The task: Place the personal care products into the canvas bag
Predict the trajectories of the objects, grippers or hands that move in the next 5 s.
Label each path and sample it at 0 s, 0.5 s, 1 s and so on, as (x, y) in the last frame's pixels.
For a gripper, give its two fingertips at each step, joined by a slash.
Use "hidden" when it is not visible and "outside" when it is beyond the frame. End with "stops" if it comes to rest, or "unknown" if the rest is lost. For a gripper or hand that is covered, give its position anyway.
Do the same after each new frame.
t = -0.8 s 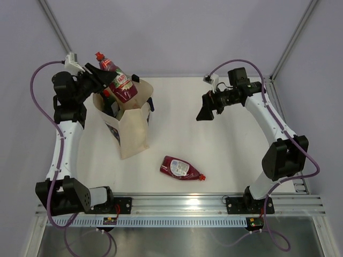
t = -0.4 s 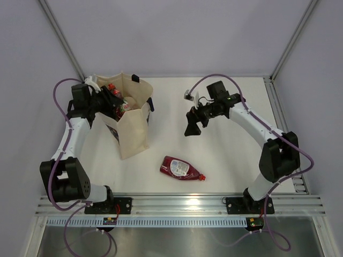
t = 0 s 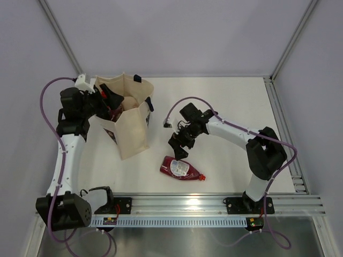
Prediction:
red soap bottle with white label: (181, 169) (181, 169) (190, 147) (200, 120) (198, 111) (195, 107) (168, 94) (121, 79) (116, 94) (114, 104) (113, 110)
robot's left gripper: (108, 102)/(123, 97) (104, 102)/(120, 102) (129, 119)/(140, 121) (175, 125)/(189, 126) (195, 116)/(208, 114) (199, 117)/(204, 116) (177, 112)/(182, 112) (120, 84)/(126, 81) (116, 103)/(123, 102) (108, 98)/(125, 98) (105, 107)/(123, 108)
robot's right gripper: (176, 159)/(181, 147) (177, 177)/(179, 164) (182, 163)/(184, 159) (196, 117)/(199, 118) (192, 103)/(194, 106) (192, 103)/(195, 105) (204, 97)/(211, 95) (208, 106)/(215, 104) (208, 111)/(216, 108) (218, 110)/(232, 105) (235, 98)/(255, 97)

